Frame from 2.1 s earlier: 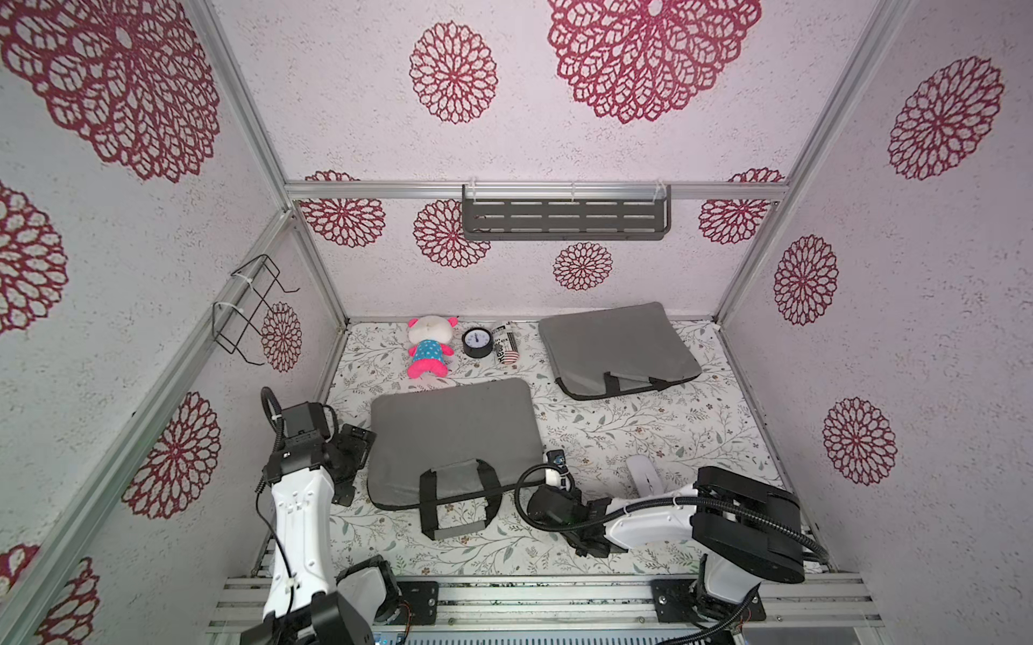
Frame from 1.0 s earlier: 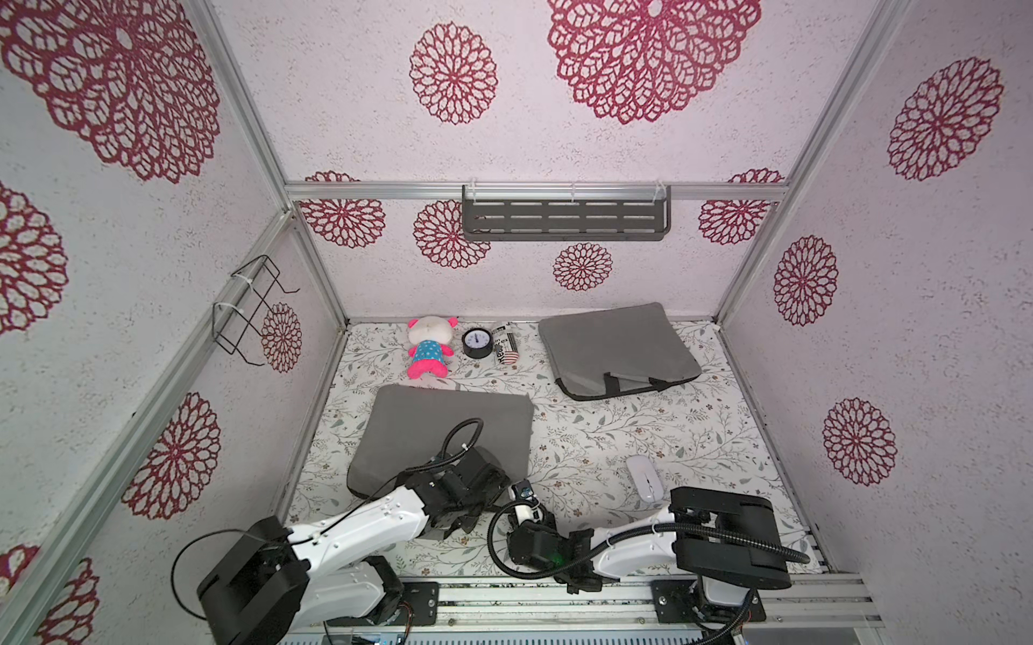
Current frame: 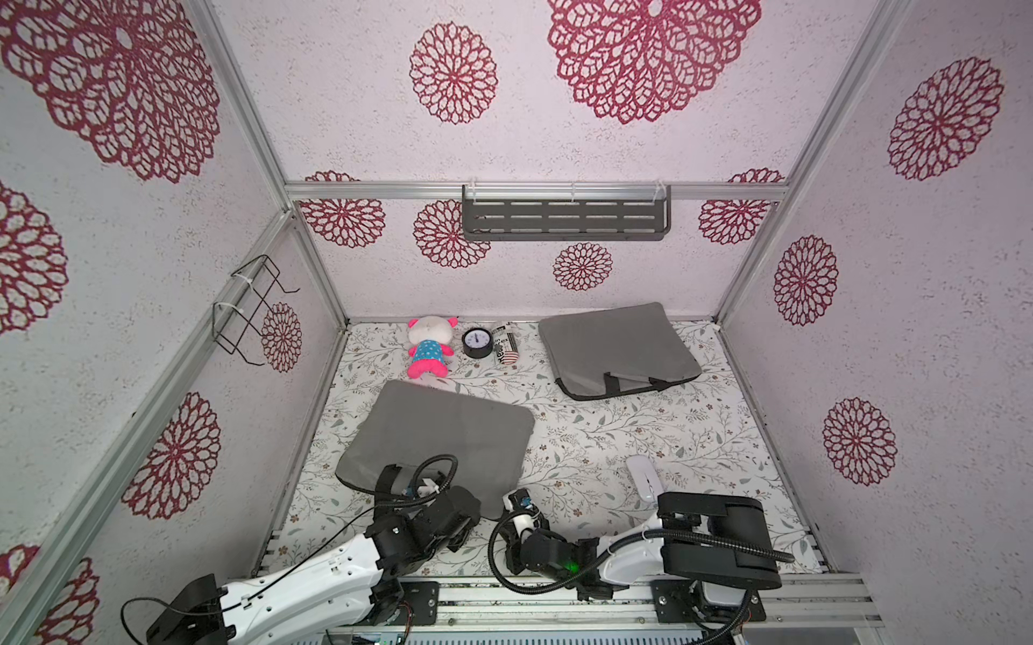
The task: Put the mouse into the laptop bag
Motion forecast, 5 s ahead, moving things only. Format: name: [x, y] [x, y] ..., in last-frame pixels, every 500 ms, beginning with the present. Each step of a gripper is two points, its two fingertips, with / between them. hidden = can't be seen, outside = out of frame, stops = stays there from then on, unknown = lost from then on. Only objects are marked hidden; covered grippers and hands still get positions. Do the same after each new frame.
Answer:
large gray laptop bag: [436, 447] [434, 447] [430, 449] [426, 451] [422, 453] [418, 453] [412, 453] [406, 453] stops
robot's left gripper: [476, 507]/[477, 504] [470, 511]/[472, 507] [464, 512]/[465, 509] [461, 514]/[462, 511] [456, 516]/[457, 513] [441, 535]/[455, 501] [414, 530]/[430, 495] [431, 509]/[437, 500] [447, 495]/[448, 493] [467, 497]/[485, 479] [445, 487]/[469, 451]
robot's right gripper: [500, 527]/[501, 526] [502, 515]/[504, 514] [500, 513]/[501, 513] [498, 512]/[499, 511] [516, 491]/[523, 489] [512, 483]/[529, 479] [495, 454]/[517, 454] [473, 443]/[496, 445] [466, 437]/[488, 438] [468, 425]/[485, 426] [458, 431]/[490, 427]

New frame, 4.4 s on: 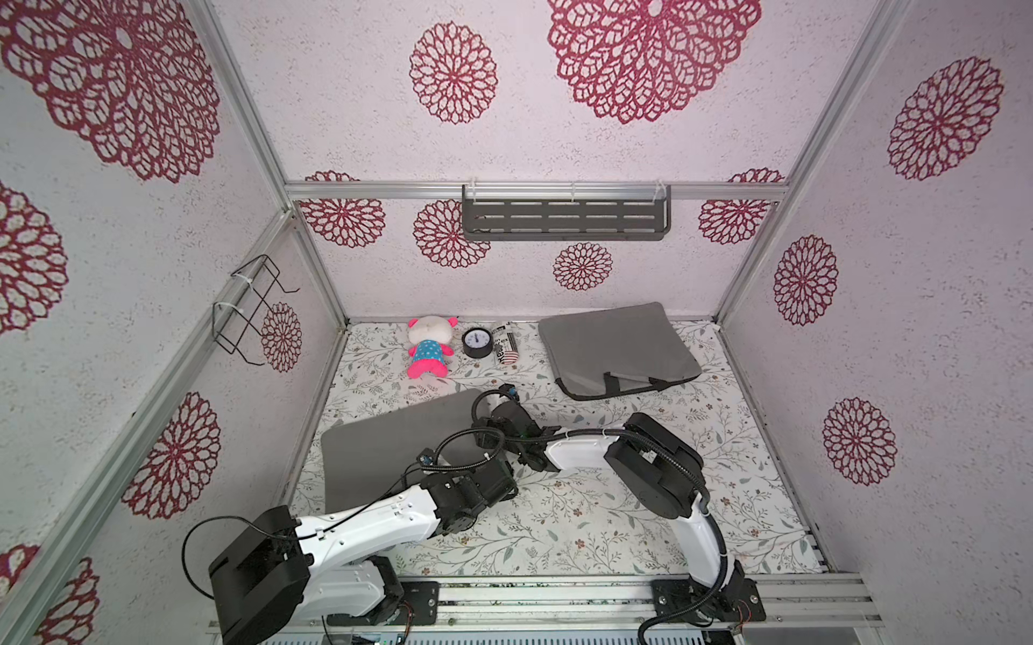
gray laptop bag with black handles: [617, 350] [617, 350] [617, 350] [617, 350] [617, 350] [617, 350] [616, 352] [607, 363] [598, 371] stops
robot's left gripper: [465, 491]/[472, 485] [447, 489]/[470, 453] [451, 455]/[478, 423] [474, 431]/[502, 403] [531, 383]/[559, 359] [549, 397]/[574, 375] [576, 392]/[580, 389] [561, 406]/[563, 405] [543, 412]/[545, 411] [509, 391]/[539, 380] [514, 392]/[552, 382]
robot's right gripper: [472, 428]/[489, 429] [449, 424]/[479, 422] [540, 417]/[577, 418] [665, 417]/[703, 438] [684, 442]/[719, 469] [683, 439]/[718, 466] [682, 439]/[716, 465] [681, 441]/[715, 466] [680, 438]/[714, 464] [682, 439]/[715, 466] [677, 416]/[704, 443]

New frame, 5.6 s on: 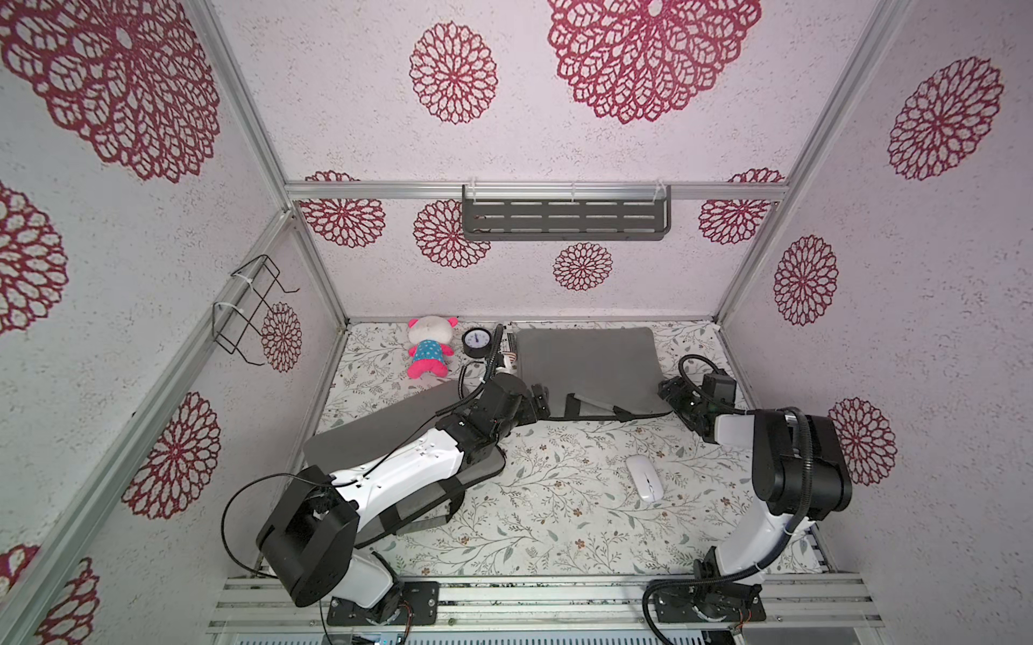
gray laptop bag with black handles: [591, 372] [591, 374] [599, 381] [617, 385] stops
robot's left gripper: [511, 401]/[547, 392] [521, 402]/[554, 390] [529, 415]/[560, 404] [543, 390]/[574, 379] [540, 362]/[573, 350] [561, 394]/[596, 382] [577, 419]/[610, 406] [569, 414]/[582, 408] [558, 416]/[582, 403] [565, 422]/[591, 409] [571, 422]/[596, 410]
robot's right gripper: [662, 384]/[681, 406] [659, 401]/[662, 406] [652, 423]/[655, 426] [645, 439]/[648, 442] [613, 433]/[636, 448] [648, 444]/[672, 461] [655, 460]/[675, 476] [643, 445]/[664, 459] [634, 449]/[645, 455] [636, 454]/[646, 459] [633, 445]/[650, 453]

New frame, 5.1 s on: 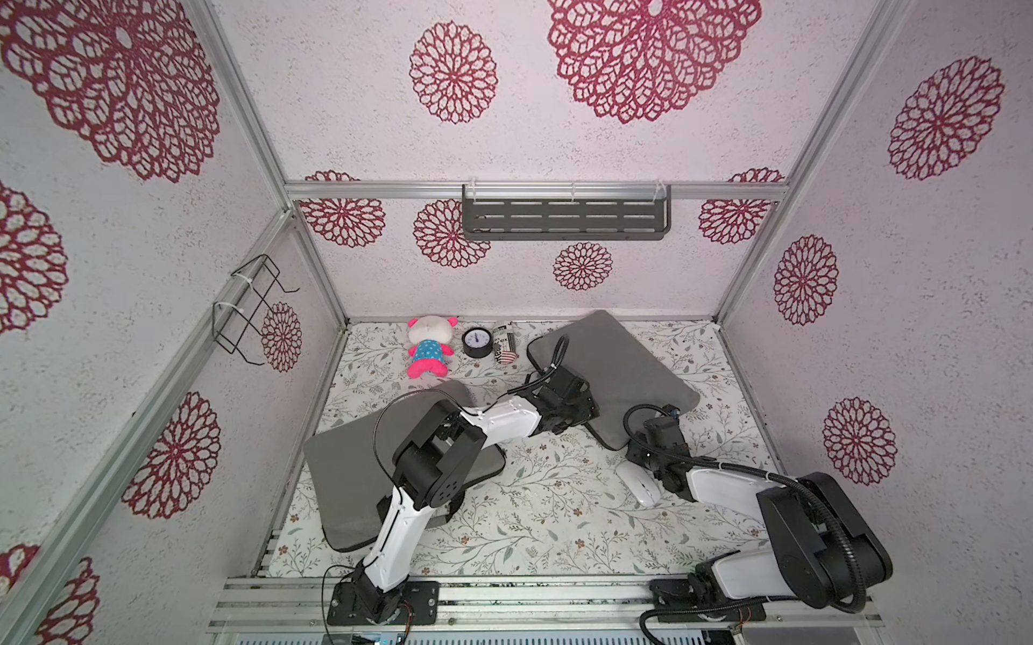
gray laptop bag with black handles: [613, 379] [613, 376] [615, 374] [622, 374] [624, 375] [634, 379] [638, 384] [639, 384] [641, 386] [645, 391] [650, 397]
robot's left gripper: [573, 420]/[599, 408] [575, 421]/[599, 409] [590, 415]/[600, 410] [608, 415]/[619, 410] [601, 412]/[629, 400] [569, 364]/[595, 354] [547, 389]/[571, 375] [561, 386]/[565, 384] [563, 388]/[566, 386] [579, 419]/[598, 409] [547, 390]/[575, 376]
robot's right gripper: [630, 442]/[647, 450] [630, 441]/[632, 442] [627, 448]/[628, 449] [625, 454]/[626, 454] [629, 454]/[630, 455] [666, 455]/[667, 456] [691, 460]/[692, 461] [688, 461]/[688, 462] [669, 461]/[670, 462] stops

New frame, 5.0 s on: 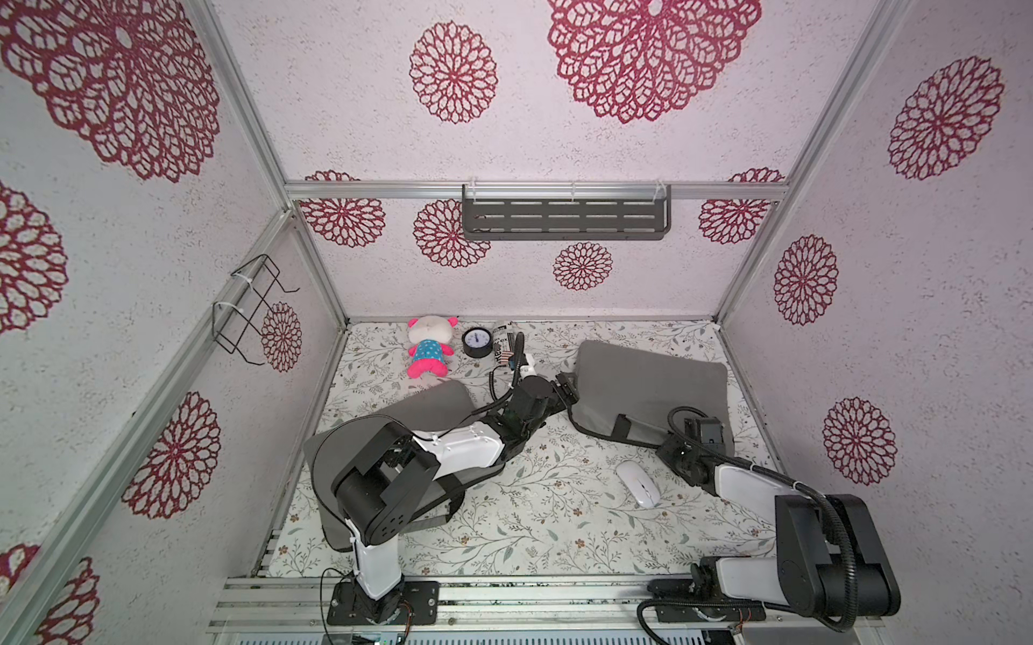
gray laptop bag with black handles: [650, 397] [650, 397] [650, 397] [644, 395] [632, 392] [628, 393] [630, 395] [636, 395] [636, 395] [636, 395] [620, 397]
robot's left gripper: [547, 390]/[575, 376] [538, 381]/[560, 365] [566, 382]/[586, 369] [585, 389]/[588, 387] [566, 394]/[568, 392] [562, 411]/[565, 408] [552, 414]/[569, 401] [553, 398]/[572, 383] [545, 405]/[567, 386] [563, 392]/[566, 389] [557, 393]/[559, 391]
robot's right gripper: [668, 453]/[669, 454] [672, 453]/[673, 454] [672, 453]/[673, 454] [669, 450]/[670, 451] [609, 442]/[610, 442] [610, 451]/[611, 452] [645, 448]/[646, 449] [648, 447]/[649, 448] [649, 447]/[650, 447] [630, 450]/[631, 451] [595, 461]/[596, 461]

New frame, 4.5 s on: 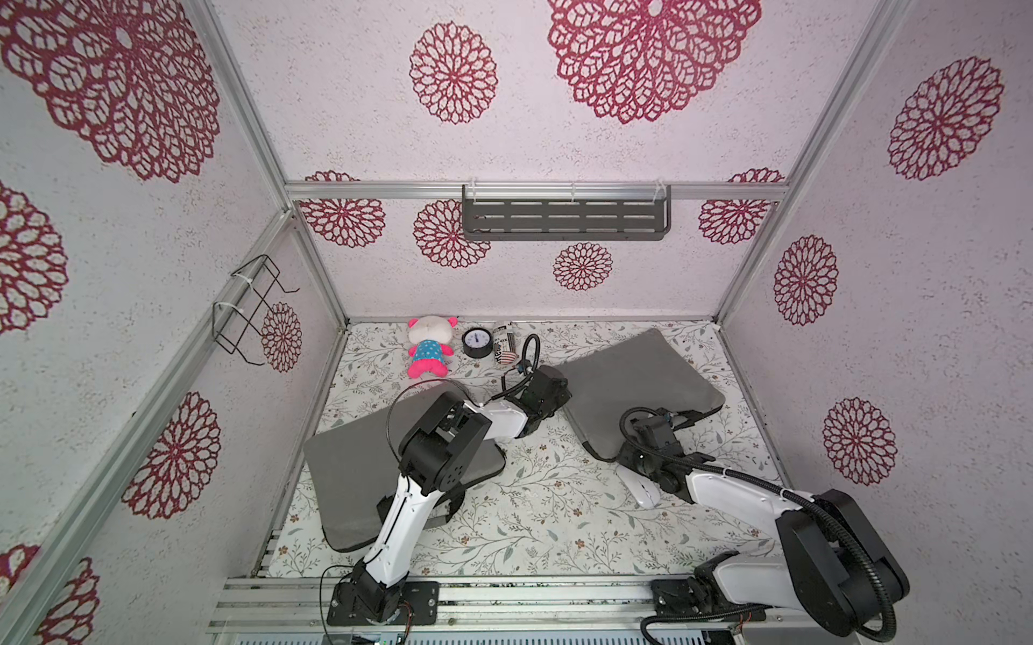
gray laptop bag with black handles: [636, 395] [619, 397] [603, 396] [600, 391] [599, 387] [602, 382] stops
robot's left gripper: [563, 391]/[565, 389] [555, 395]/[557, 393] [537, 419]/[540, 415] [548, 438]/[569, 418] [578, 429]/[582, 426] [577, 421]/[580, 419] [577, 421]/[579, 419] [570, 428]/[588, 410] [556, 424]/[569, 410] stops
robot's right gripper: [627, 451]/[628, 452] [595, 462]/[597, 462] [613, 462]/[614, 463] [627, 454]/[628, 455] [630, 451]/[631, 451] [615, 462]/[617, 463] [601, 457]/[602, 457] [607, 456]/[608, 457] [623, 460]/[625, 461] [611, 465]/[612, 465] [595, 460]/[603, 464]

